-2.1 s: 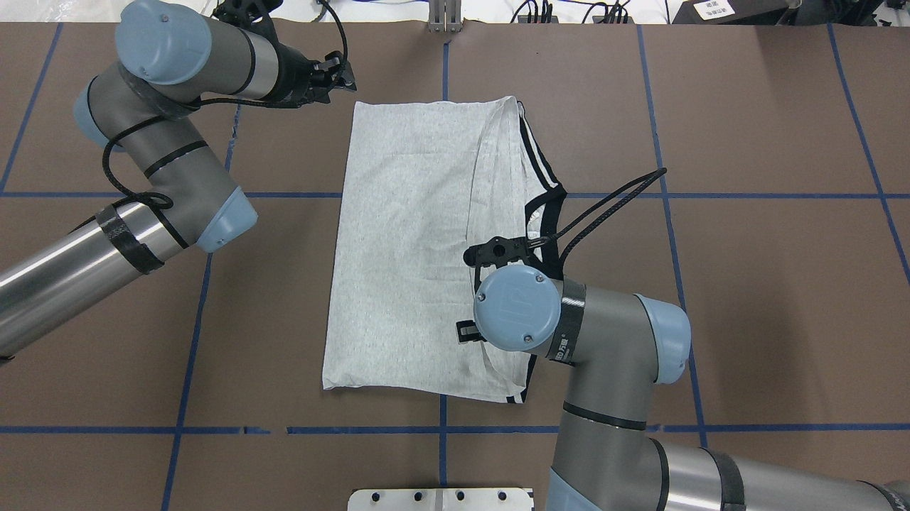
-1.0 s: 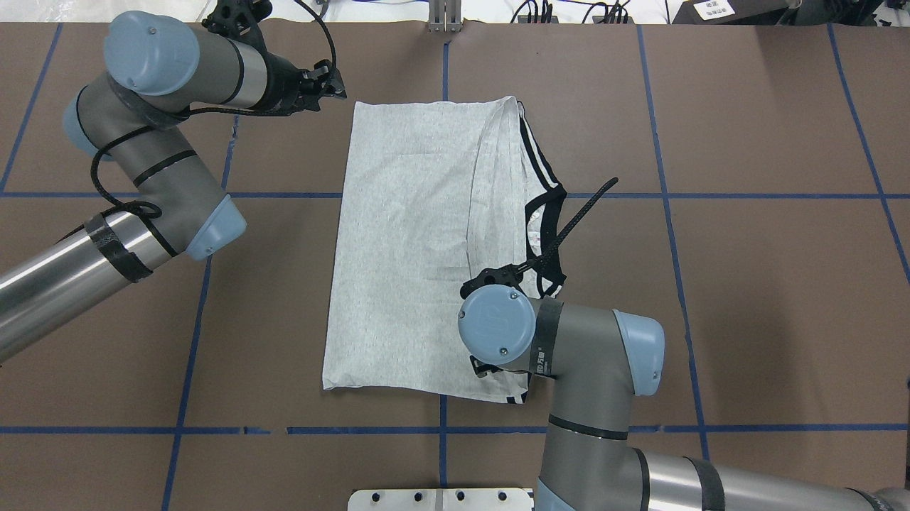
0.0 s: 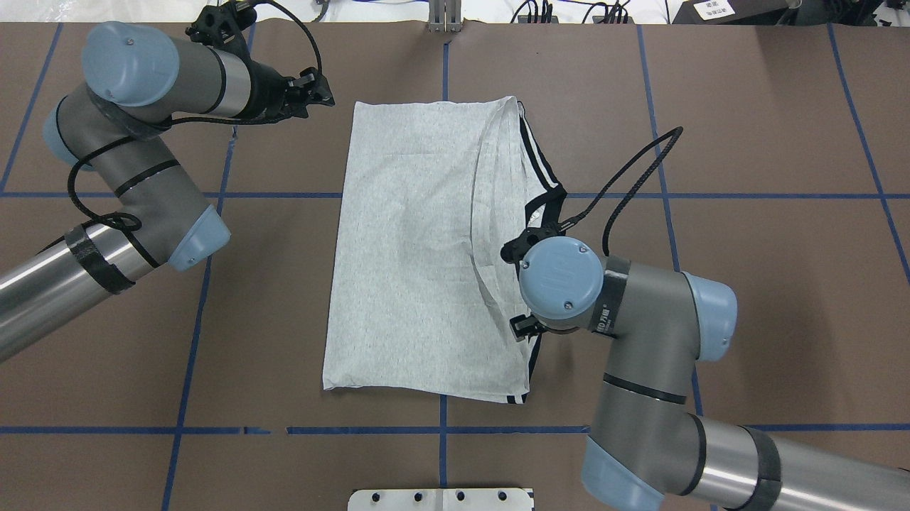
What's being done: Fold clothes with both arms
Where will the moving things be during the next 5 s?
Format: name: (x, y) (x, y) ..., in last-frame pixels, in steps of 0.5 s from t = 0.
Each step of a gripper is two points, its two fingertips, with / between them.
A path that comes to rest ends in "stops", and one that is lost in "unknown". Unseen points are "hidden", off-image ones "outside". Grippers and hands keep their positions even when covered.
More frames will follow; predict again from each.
robot's right gripper: (534, 330)/(585, 307) (480, 308)/(529, 289) (489, 301)/(538, 283) (554, 292)/(603, 271) (527, 277)/(577, 256) (481, 258)/(532, 242) (482, 256)/(531, 241) (543, 259)/(592, 243) (541, 262)/(592, 248) (497, 276)/(550, 288) (468, 317)/(513, 351)

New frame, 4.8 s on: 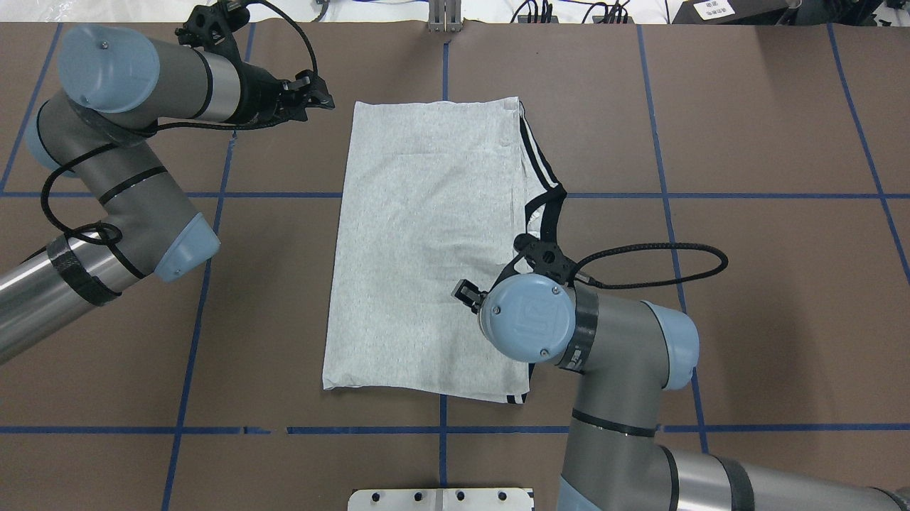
robot's left gripper: (307, 114)/(332, 103) (307, 114)/(332, 103) (308, 111)/(333, 99) (308, 109)/(334, 97) (308, 108)/(334, 96) (308, 107)/(334, 95) (307, 109)/(334, 97) (307, 154)/(333, 138) (314, 303)/(342, 281) (322, 381)/(351, 359) (337, 396)/(367, 374)
robot's right gripper: (473, 302)/(521, 332) (472, 340)/(515, 377) (481, 346)/(524, 383) (486, 349)/(528, 386) (477, 350)/(518, 387) (482, 358)/(505, 378) (493, 366)/(498, 371) (508, 368)/(512, 372) (510, 371)/(515, 376) stops

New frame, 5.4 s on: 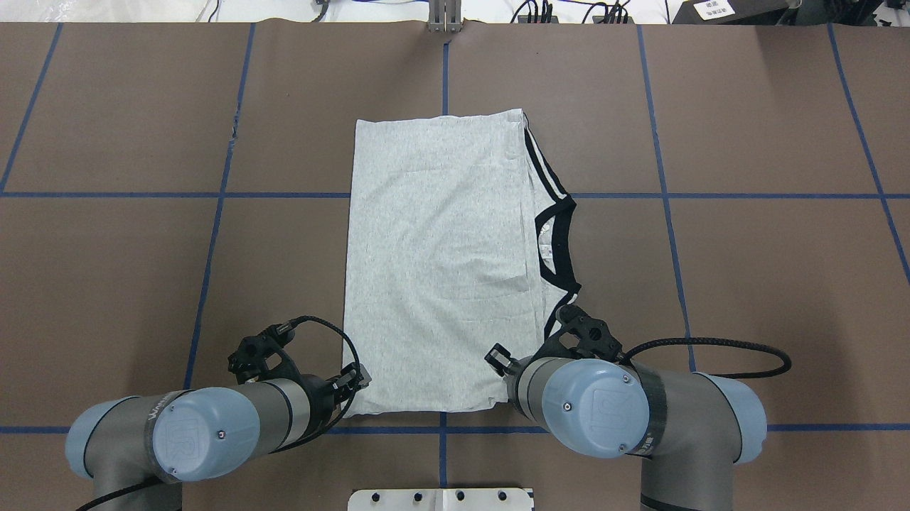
gray shirt with black trim: (451, 263) (451, 264) (451, 265) (452, 273) (454, 297) (449, 298) (448, 261) (451, 248) stops
robot's left gripper: (335, 401)/(365, 380) (338, 410)/(366, 391) (351, 413)/(361, 406) (361, 410)/(362, 409) (368, 439)/(369, 438) (374, 415)/(375, 413) (357, 301)/(359, 300) (346, 228)/(347, 227) (348, 204)/(349, 204) (346, 195)/(348, 194) (320, 153)/(340, 144)
robot's right gripper: (509, 377)/(514, 381) (508, 379)/(513, 383) (507, 379)/(512, 383) (508, 378)/(513, 383) (511, 406)/(517, 411) (520, 375)/(525, 380) (510, 262)/(514, 268) (507, 223)/(511, 228) (493, 208)/(497, 214) (487, 189)/(492, 196) (513, 130)/(546, 163)

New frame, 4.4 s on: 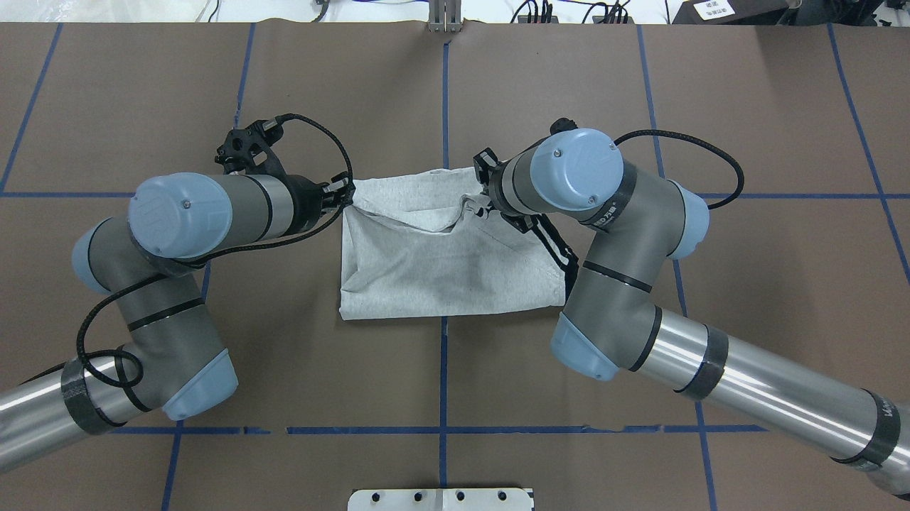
robot's left gripper: (347, 199)/(349, 198) (329, 161)/(343, 153) (288, 123)/(314, 115) (181, 101)/(209, 103) (0, 58)/(31, 71) outside outside outside outside outside outside
robot's right gripper: (487, 193)/(491, 199) (504, 141)/(531, 171) (583, 100)/(623, 128) (721, 101)/(769, 108) (889, 90)/outside outside outside outside outside outside outside

